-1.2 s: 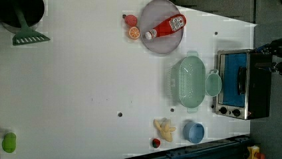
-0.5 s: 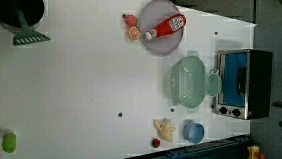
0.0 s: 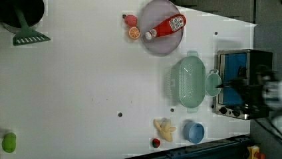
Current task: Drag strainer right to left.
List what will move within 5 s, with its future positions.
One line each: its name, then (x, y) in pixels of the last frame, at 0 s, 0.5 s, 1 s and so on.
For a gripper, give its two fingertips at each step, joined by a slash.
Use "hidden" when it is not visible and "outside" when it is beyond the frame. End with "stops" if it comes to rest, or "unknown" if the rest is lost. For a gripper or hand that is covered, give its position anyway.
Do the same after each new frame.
green oval strainer: (188, 82) (188, 82) (186, 83) (180, 86) (178, 86) (163, 86) (148, 87) (136, 88) (124, 89) (115, 88) (110, 86)
black robot gripper: (216, 87)/(225, 108) (197, 79)/(203, 99) (178, 75)/(181, 94) (165, 79)/(168, 98) (164, 78)/(166, 97) (152, 79)/(153, 98) (135, 78)/(137, 99) (120, 79)/(122, 101) (106, 80)/(107, 103) (95, 79)/(97, 102) (96, 78)/(99, 100)

